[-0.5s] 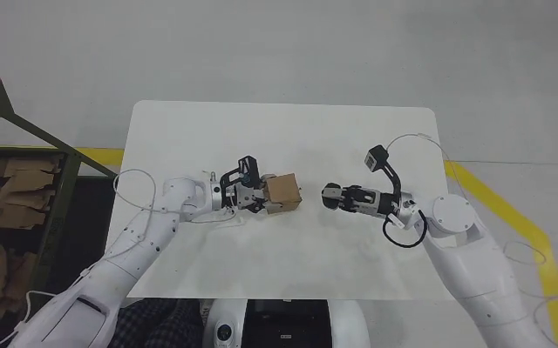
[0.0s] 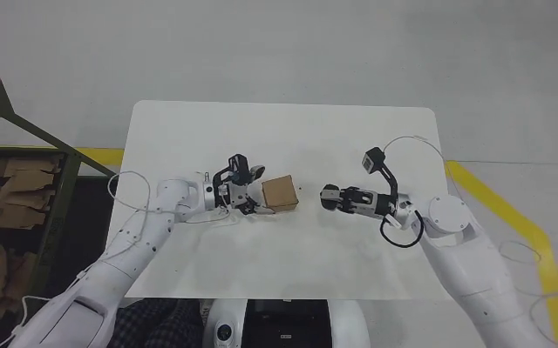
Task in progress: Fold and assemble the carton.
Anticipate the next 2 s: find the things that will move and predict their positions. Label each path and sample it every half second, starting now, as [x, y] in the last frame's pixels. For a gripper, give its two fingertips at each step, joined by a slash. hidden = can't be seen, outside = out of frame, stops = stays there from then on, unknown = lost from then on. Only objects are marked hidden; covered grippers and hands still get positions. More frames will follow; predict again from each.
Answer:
robot's left gripper: [263, 169]/[273, 214] [242, 149]/[258, 192] [200, 120]/[222, 154] [165, 111]/[191, 138] [146, 109]/[173, 133]
robot's right gripper: [320, 193]/[320, 194] [328, 167]/[328, 168] [375, 126]/[375, 128] [418, 114]/[419, 115] [427, 111]/[436, 123]

